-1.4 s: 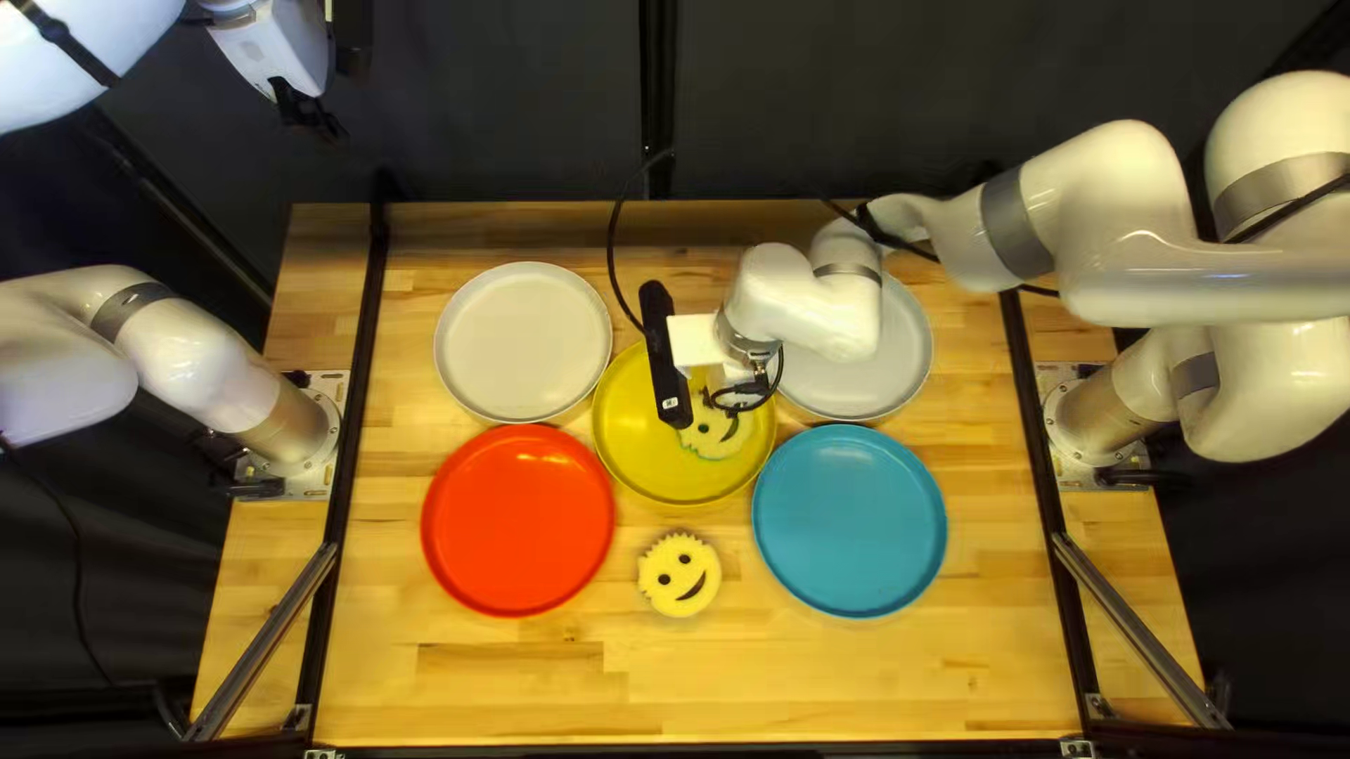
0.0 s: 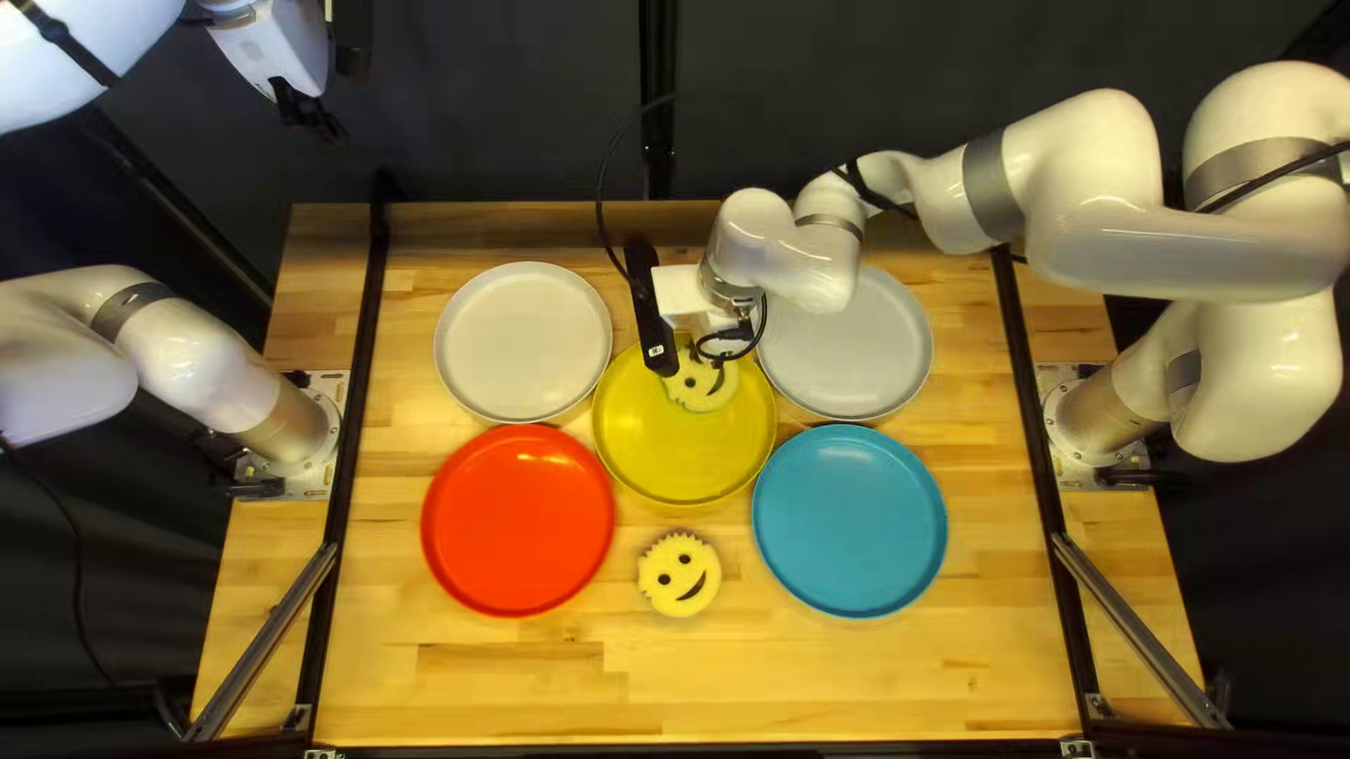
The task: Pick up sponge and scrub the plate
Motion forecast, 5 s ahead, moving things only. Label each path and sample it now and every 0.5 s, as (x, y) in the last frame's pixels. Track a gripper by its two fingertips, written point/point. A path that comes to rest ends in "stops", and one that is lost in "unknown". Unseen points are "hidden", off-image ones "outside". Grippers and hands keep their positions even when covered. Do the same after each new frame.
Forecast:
yellow and green smiley sponge: (700, 379) (688, 402) (675, 425) (663, 448) (661, 413) (657, 395) (654, 416) (656, 437) (660, 430) (665, 420) (670, 411)
robot's right gripper: (704, 350)/(704, 350) (701, 355)/(701, 355) (688, 404)/(688, 404) (663, 420)/(663, 420) (657, 381)/(657, 381) (661, 354)/(661, 354) (650, 378)/(650, 378) (654, 420)/(654, 420) (662, 373)/(662, 373) (669, 349)/(669, 349) (669, 393)/(669, 393)

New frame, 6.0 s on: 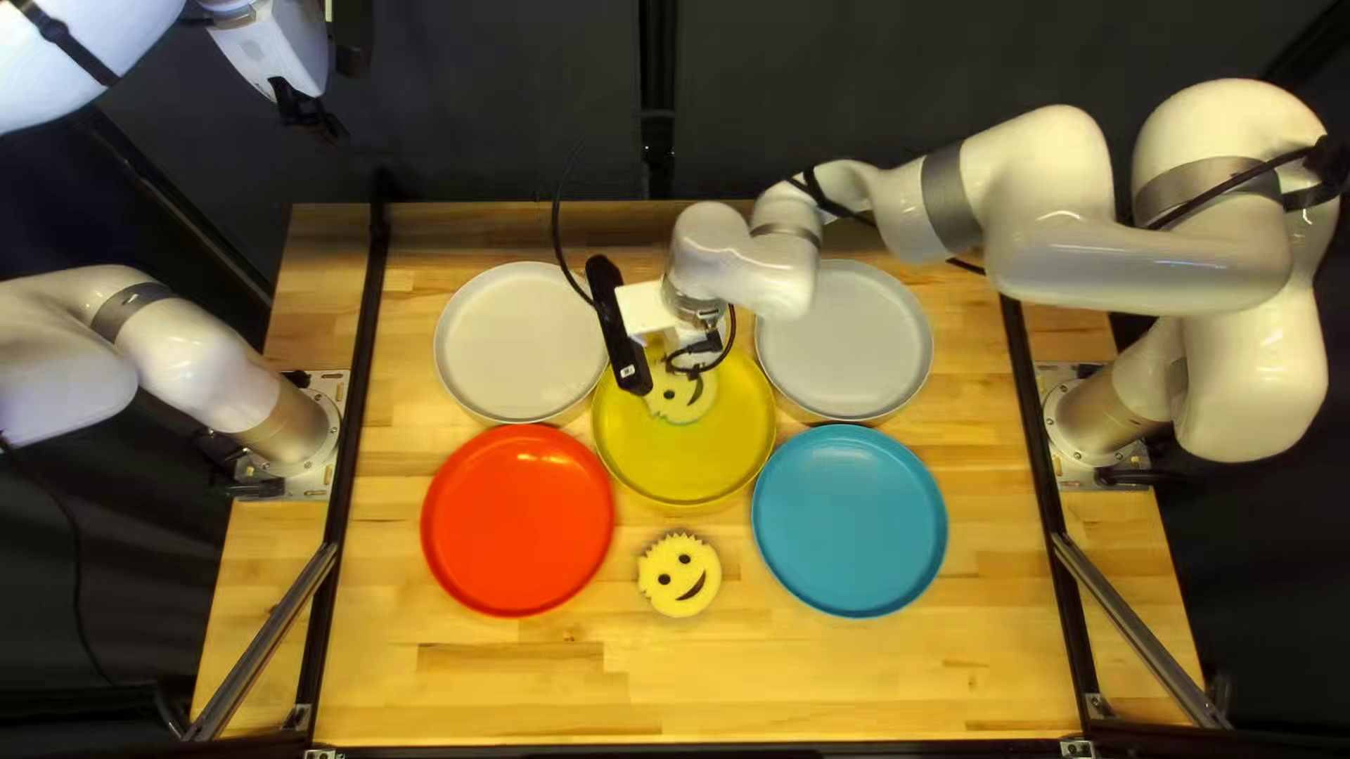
yellow and green smiley sponge: (681, 392) (684, 342) (687, 287) (694, 257) stops
robot's left gripper: (332, 66)/(330, 136) (332, 66)/(330, 136) (332, 66)/(330, 136) (332, 66)/(330, 136) (332, 66)/(330, 136) (332, 66)/(330, 136) (332, 66)/(330, 136) (332, 66)/(330, 136) (332, 66)/(330, 136) (338, 82)/(336, 154) (419, 165)/(411, 239)
robot's right gripper: (680, 361)/(680, 361) (686, 327)/(686, 327) (693, 256)/(693, 256) (700, 242)/(711, 191) (726, 236)/(744, 187) (816, 235)/(827, 185) (943, 225)/(938, 166) (991, 143)/(996, 78) stops

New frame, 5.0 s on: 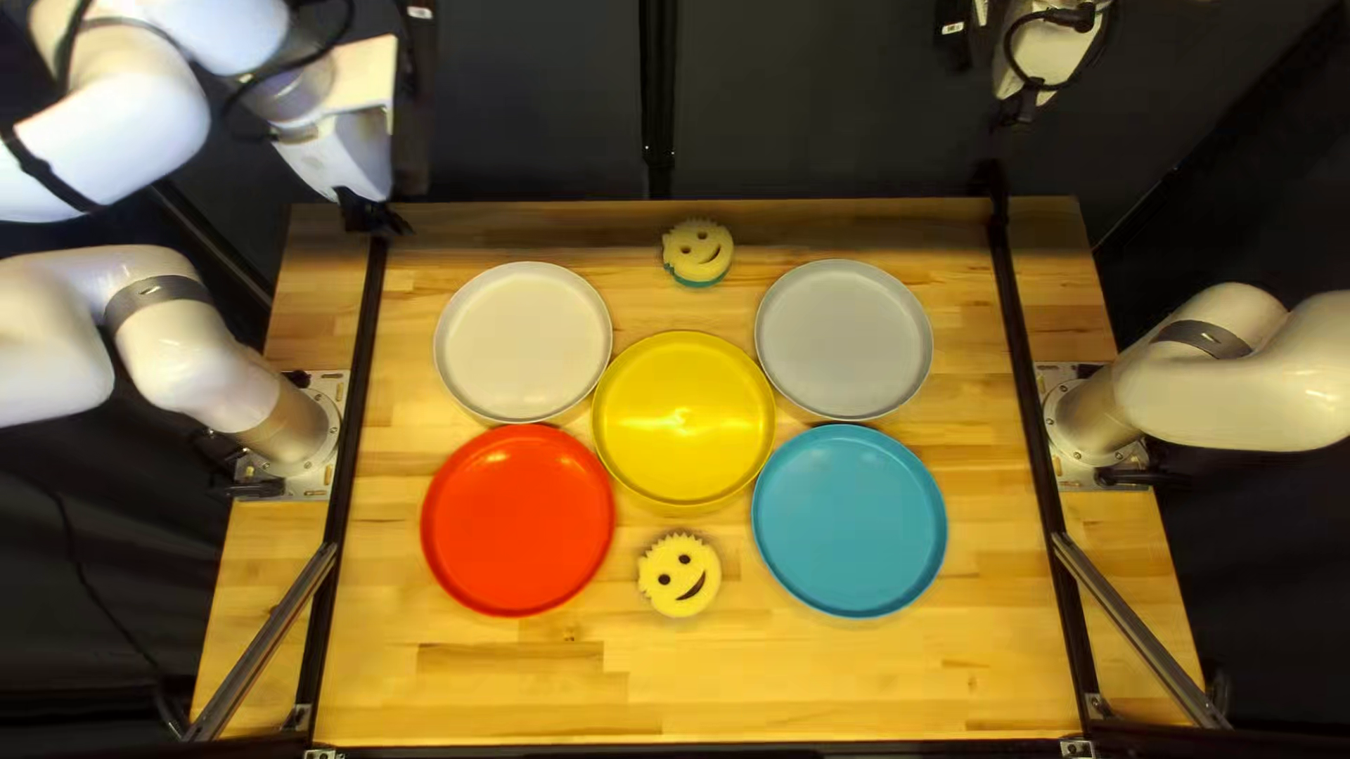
yellow and blue smiley sponge: (679, 574) (679, 574) (679, 574) (679, 574) (679, 574) hidden hidden (679, 573) (678, 572) (676, 569) (653, 552)
robot's left gripper: (408, 159)/(400, 234) (538, 252)/(521, 327) (547, 267)/(532, 342) (641, 373)/(618, 449) (648, 408)/(621, 482) (693, 469)/(661, 542) (693, 543)/(659, 616) (676, 564)/(646, 635) (660, 594)/(659, 595) (659, 593)/(659, 593) (653, 567)/(653, 567)

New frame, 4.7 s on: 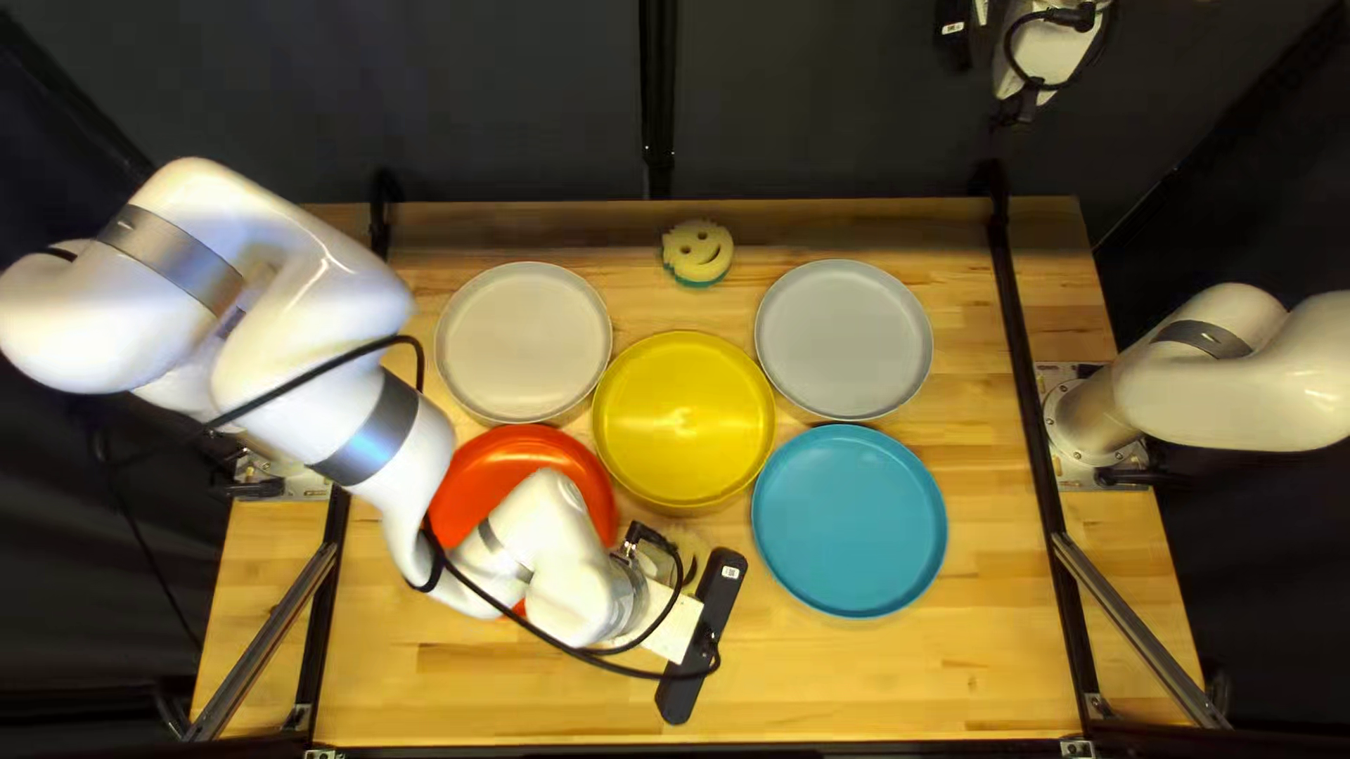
yellow and blue smiley sponge: (671, 563) (643, 545) (590, 533) (546, 515) (535, 505) (522, 519) (519, 537) (527, 541) (545, 514) (540, 519) (520, 541)
robot's left gripper: (656, 588)/(656, 588) (645, 563)/(645, 563) (588, 575)/(588, 575) (528, 543)/(528, 543) (526, 540)/(526, 540) (518, 546)/(518, 546) (512, 582)/(512, 582) (517, 582)/(517, 582) (535, 538)/(535, 538) (535, 525)/(535, 525) (505, 571)/(505, 571)

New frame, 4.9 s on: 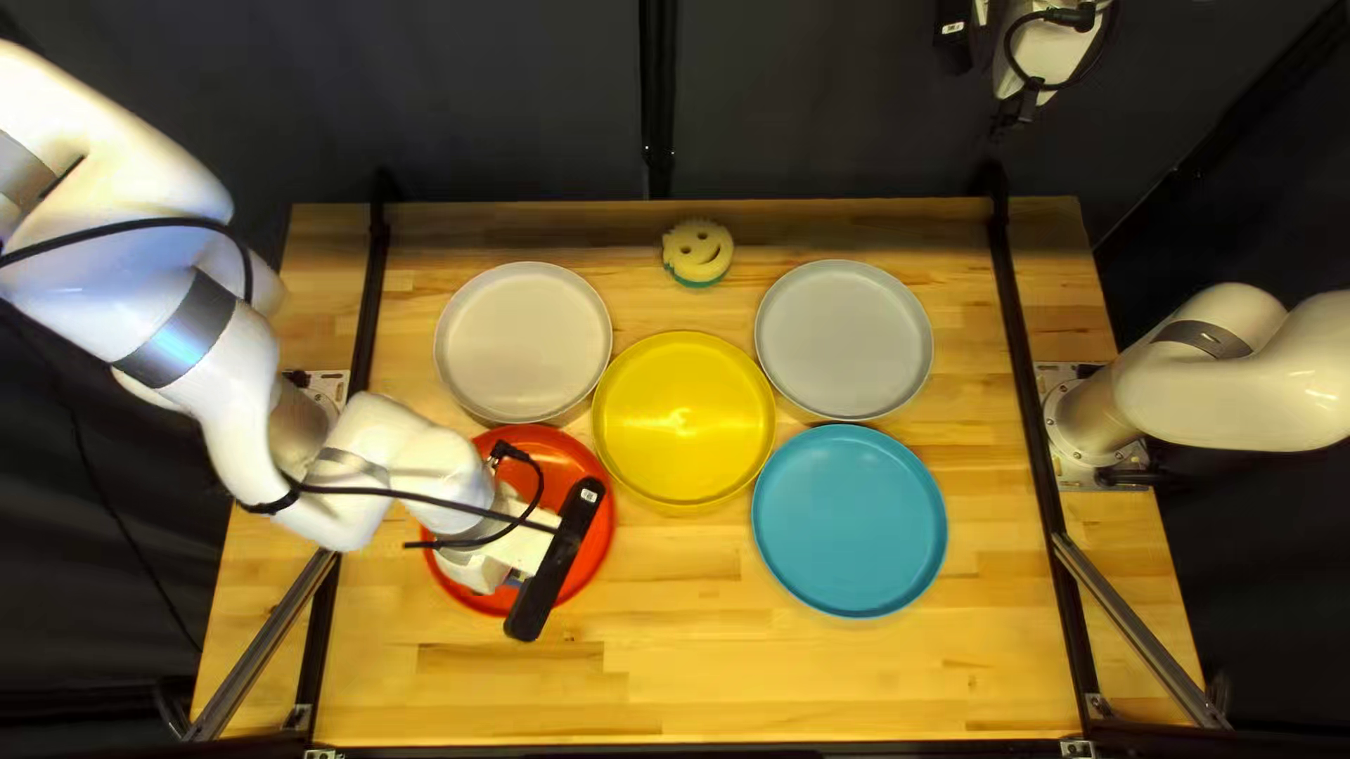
yellow and blue smiley sponge: (523, 540) (506, 550) (504, 547) (502, 545) (500, 542) (490, 525) (484, 516) (490, 530) (495, 544) (503, 535) (509, 518)
robot's left gripper: (509, 563)/(509, 563) (492, 570)/(492, 570) (493, 522)/(493, 522) (501, 510)/(501, 510) (485, 563)/(485, 563) (465, 567)/(465, 567) (468, 529)/(468, 529) (479, 512)/(479, 512) (482, 561)/(482, 561) (485, 589)/(485, 589) (493, 534)/(493, 534)

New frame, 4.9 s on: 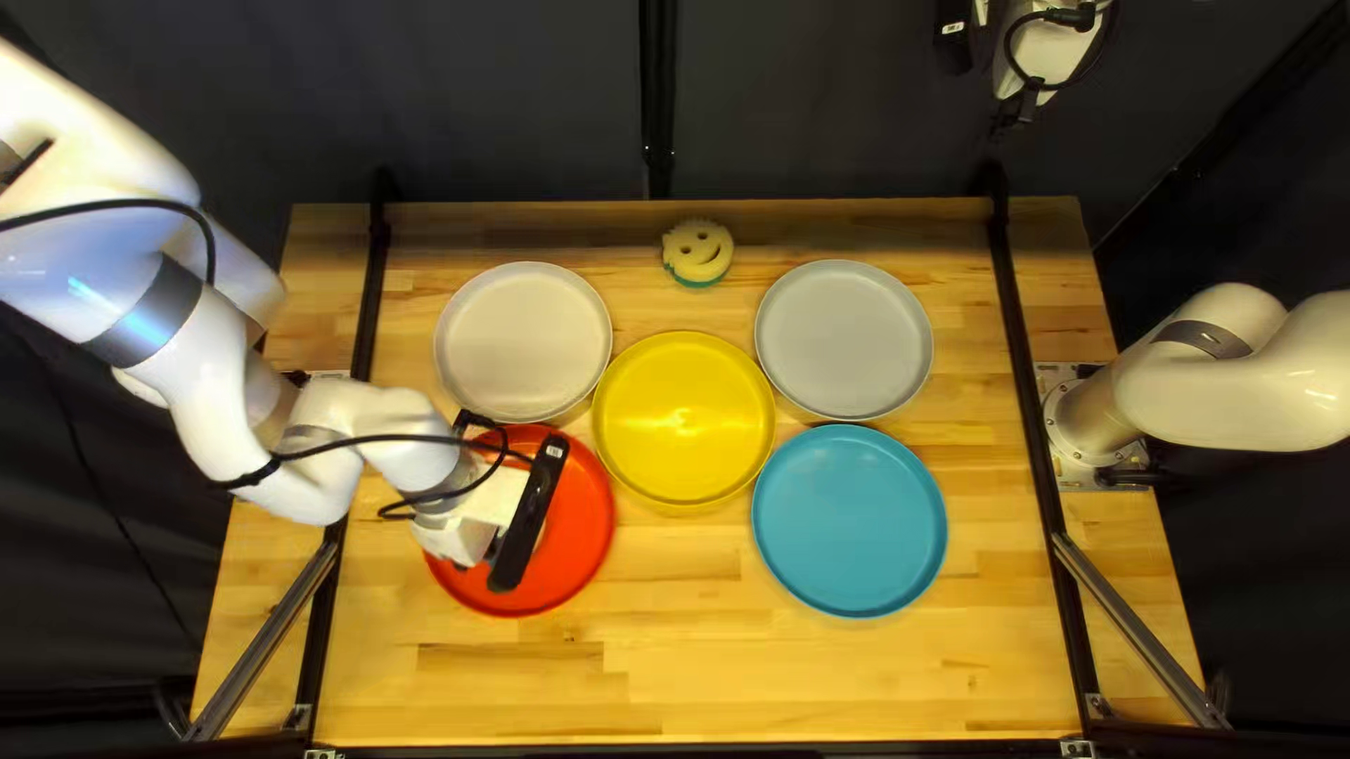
yellow and blue smiley sponge: (510, 525) (506, 493) (498, 422) (520, 369) (519, 354) (515, 346) (513, 342) (516, 343) (512, 341) (506, 338) (500, 335)
robot's left gripper: (491, 548)/(491, 548) (489, 514)/(489, 514) (486, 450)/(486, 450) (502, 398)/(502, 398) (504, 389)/(504, 389) (502, 368)/(502, 368) (502, 368)/(502, 368) (502, 366)/(502, 366) (506, 365)/(506, 365) (496, 331)/(496, 331) (491, 351)/(491, 351)

